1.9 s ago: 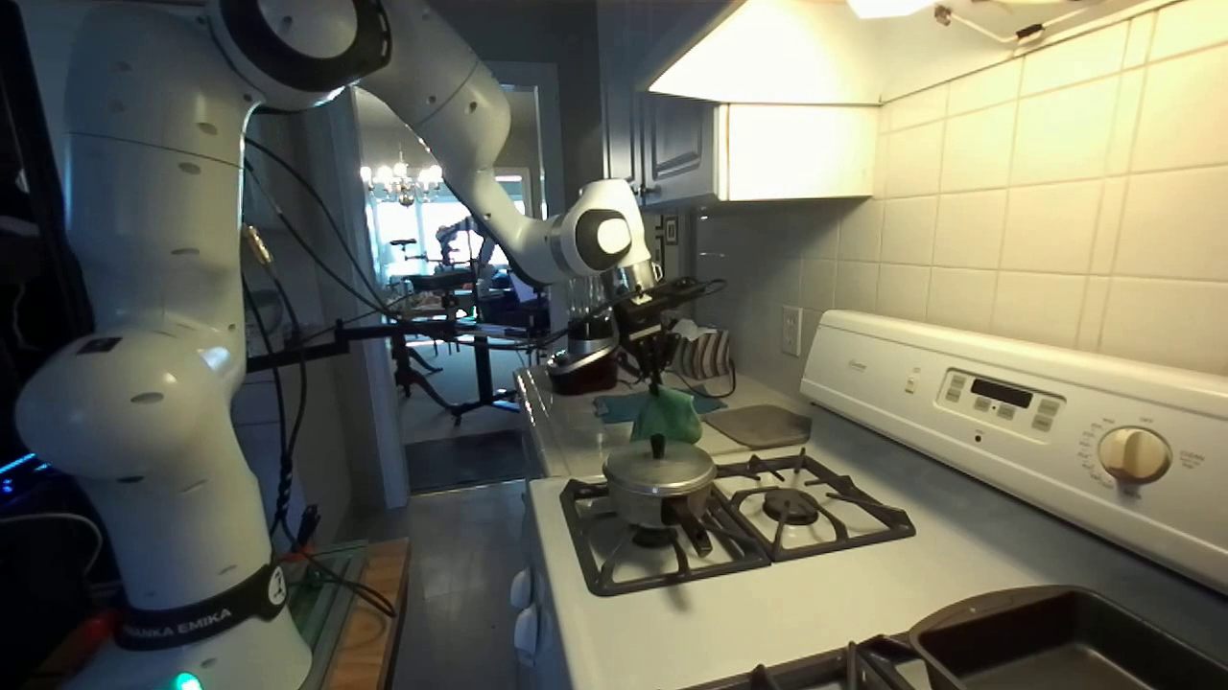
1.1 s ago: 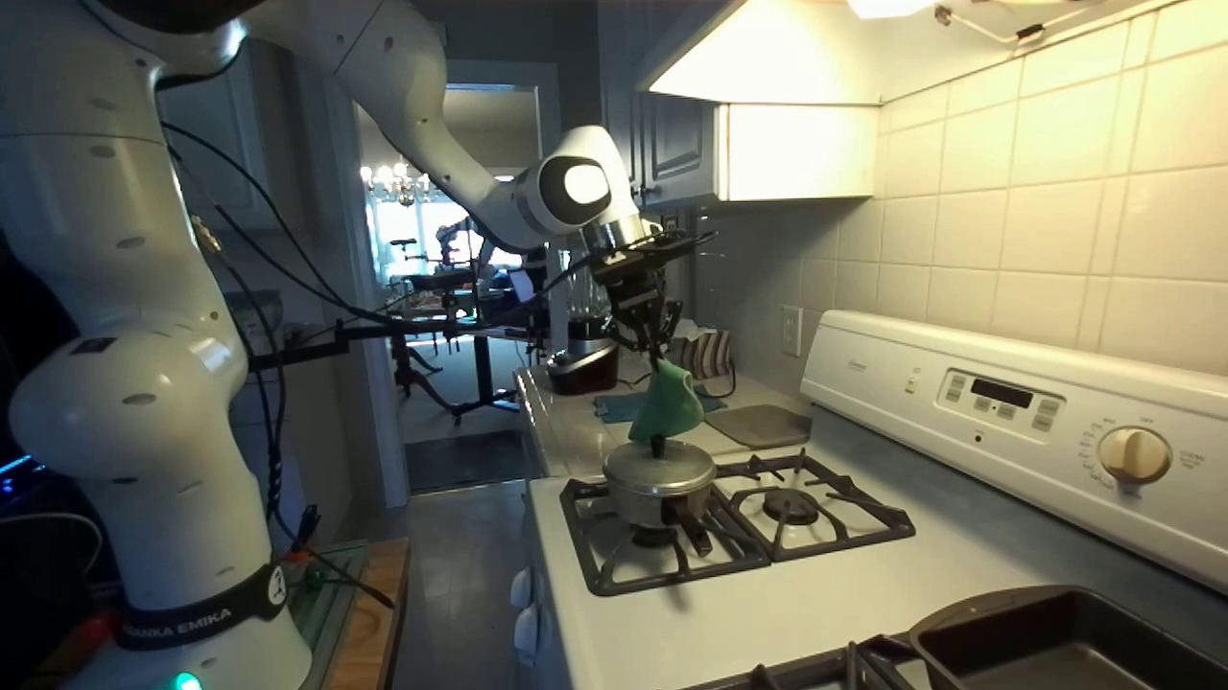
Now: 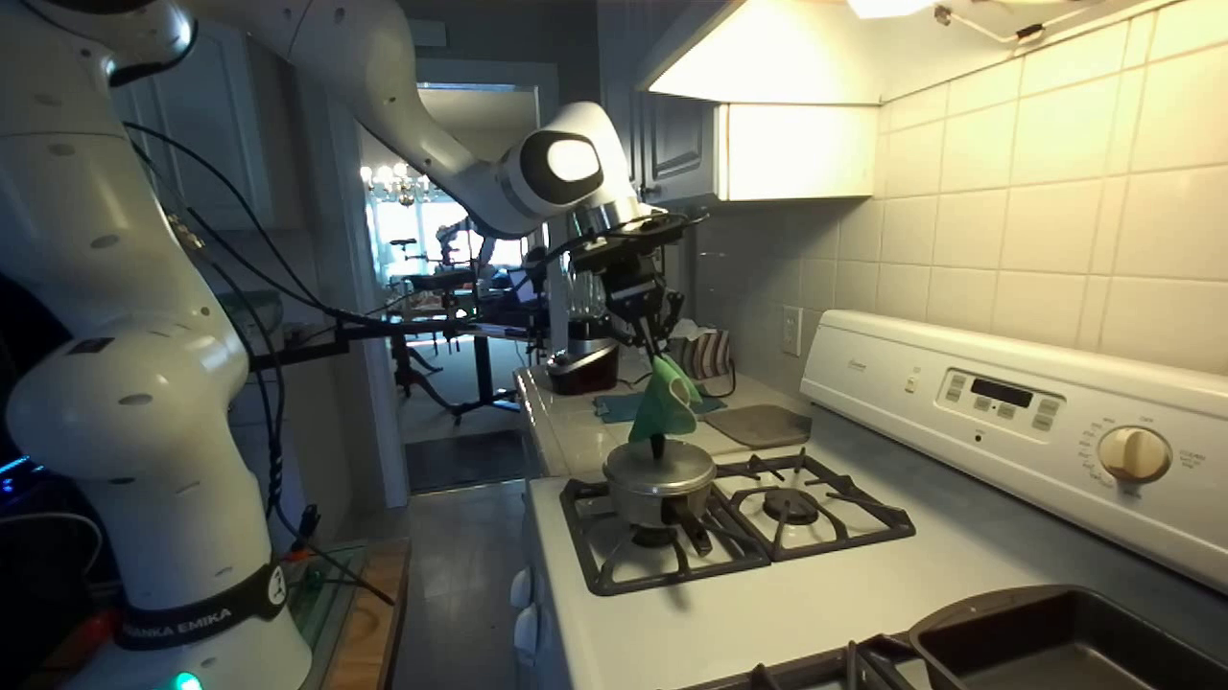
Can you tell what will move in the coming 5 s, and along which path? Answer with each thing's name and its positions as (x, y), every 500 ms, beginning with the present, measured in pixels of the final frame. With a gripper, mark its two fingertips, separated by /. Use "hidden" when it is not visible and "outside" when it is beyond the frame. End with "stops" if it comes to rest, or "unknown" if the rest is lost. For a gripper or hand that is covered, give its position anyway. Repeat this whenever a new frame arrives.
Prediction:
green cloth: (664, 401) (649, 402) (649, 417) (649, 430) (654, 432) (660, 434) (661, 446) (662, 460) stops
gripper: (663, 367)/(660, 368) (649, 366)/(647, 367) (654, 378)/(652, 379) (659, 392)/(656, 392) (669, 392)/(667, 393) (679, 397)/(676, 398) (686, 398)/(672, 401) (703, 386)/(656, 399) (703, 402)/(643, 416) (699, 425)/(640, 437) (690, 444)/(645, 452)

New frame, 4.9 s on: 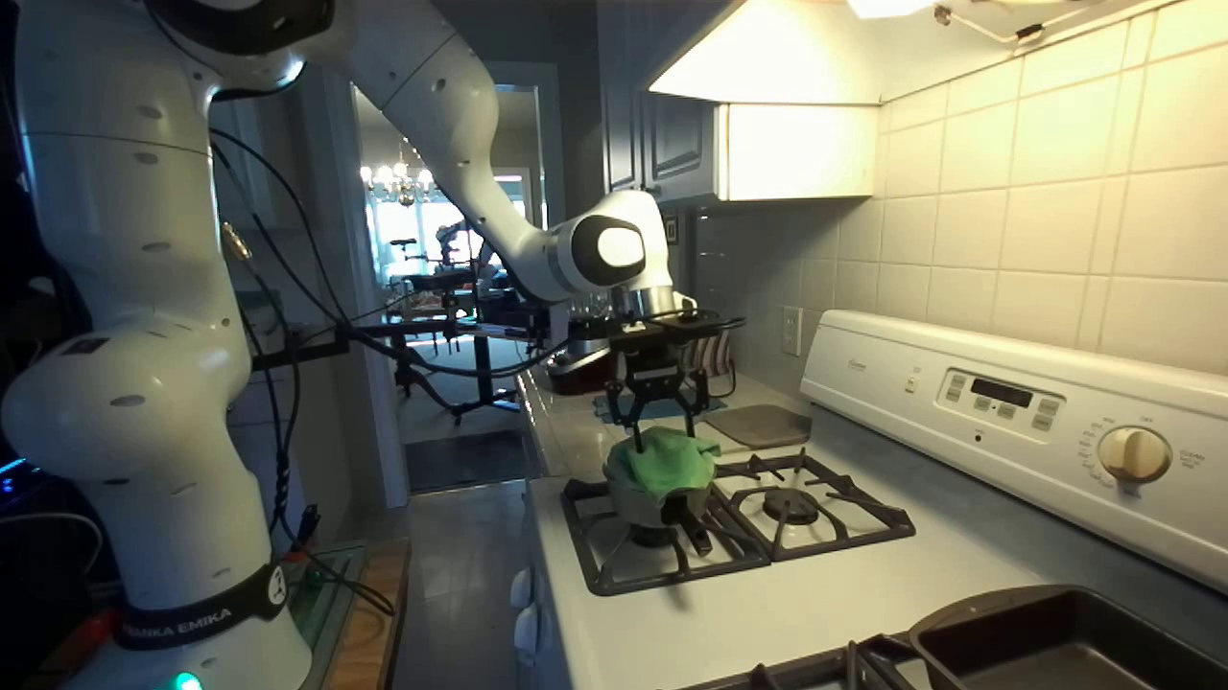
green cloth: (664, 458) (669, 459) (673, 460) (677, 444) (676, 426) (650, 403) (636, 404) (626, 411) (612, 418) stops
metal pot lid with black knob: (658, 464) (661, 464) (664, 464) (667, 450) (666, 436) (639, 413) (623, 414) (611, 422) (601, 429) stops
gripper: (692, 441)/(643, 450) (677, 452)/(658, 455) (676, 451)/(659, 454) (679, 435)/(663, 439) (678, 417)/(663, 423) (650, 396)/(636, 401) (635, 395)/(624, 401) (623, 405)/(614, 410) (609, 412)/(600, 416) (608, 419)/(600, 424) (612, 419)/(601, 427)

